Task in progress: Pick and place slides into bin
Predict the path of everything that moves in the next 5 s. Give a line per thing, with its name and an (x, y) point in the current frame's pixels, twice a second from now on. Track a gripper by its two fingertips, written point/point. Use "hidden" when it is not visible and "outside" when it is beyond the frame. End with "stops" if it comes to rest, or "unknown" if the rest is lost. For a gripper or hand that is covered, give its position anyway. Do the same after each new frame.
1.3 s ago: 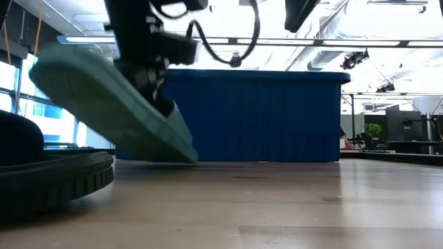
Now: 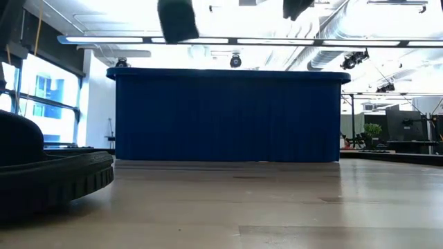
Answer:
robot's left gripper: (178, 16)/(178, 16) (182, 78)/(182, 78) (184, 110)/(184, 110) (182, 119)/(183, 121) (181, 122)/(182, 127) (190, 98)/(190, 102) (195, 53)/(192, 55) outside outside outside outside
robot's right gripper: (286, 21)/(293, 23) (279, 25)/(286, 25) (272, 33)/(281, 33) (271, 34)/(279, 34) (271, 34)/(280, 35) (272, 34)/(280, 35) (286, 18)/(295, 21) (310, 20)/(322, 24) (334, 1)/(343, 9) outside outside

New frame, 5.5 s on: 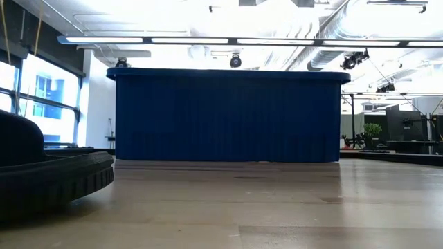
black slide sandal: (38, 169) (38, 169) (74, 154) (111, 138) hidden hidden hidden (223, 43) hidden hidden hidden
robot's left gripper: outside outside (5, 109)/outside (145, 93)/(146, 92) outside outside outside (226, 63)/(226, 63) (214, 93)/(214, 93) (208, 91)/(208, 91) (217, 104)/(217, 104)

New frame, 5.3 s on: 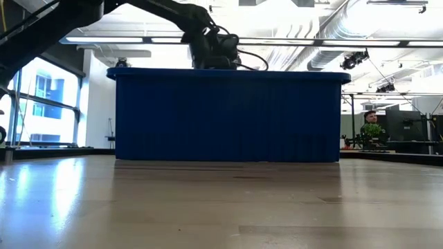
robot's left gripper: (215, 108)/(215, 107) (201, 110)/(202, 106) (208, 76)/(209, 70) outside outside outside outside outside outside outside outside

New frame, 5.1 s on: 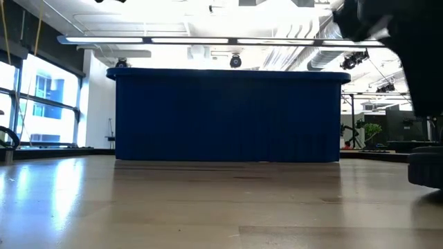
black slide sandal: (431, 167) (431, 167) (431, 167) (419, 157) (361, 104) (302, 50) (278, 39) (276, 54) hidden hidden hidden
robot's right gripper: (430, 119)/(442, 118) outside outside outside outside (386, 69)/(387, 68) outside (267, 53)/(267, 53) (284, 116)/(285, 116) (261, 123)/(271, 122) (248, 67)/(259, 72)

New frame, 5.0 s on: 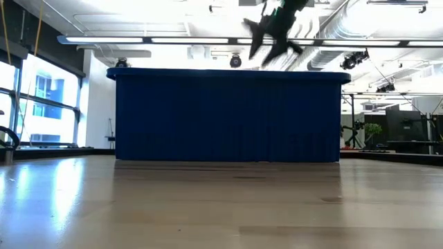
robot's left gripper: outside outside outside outside outside outside outside outside outside (95, 8)/outside (97, 10)/outside
robot's right gripper: (248, 67)/(259, 72) (272, 5)/(280, 17) outside outside outside outside/(344, 6) outside/(345, 14) outside/(345, 15) outside/(344, 14) outside/(345, 10) outside/(347, 8)

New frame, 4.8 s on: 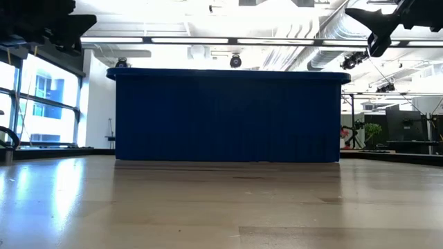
robot's left gripper: (97, 10)/outside (97, 11)/outside (98, 17)/(80, 5) (98, 17)/(80, 5) (98, 17)/(80, 5) (98, 17)/(80, 5) (98, 17)/(80, 5) (98, 18)/(80, 6) (97, 24)/(79, 14) stops
robot's right gripper: outside/(345, 9) outside/(352, 6) outside/(358, 5) outside/(354, 19) outside/(356, 15) outside/(359, 12) outside/(361, 12) outside (373, 14)/(357, 34) (369, 51)/(356, 67) (368, 55)/(356, 72)

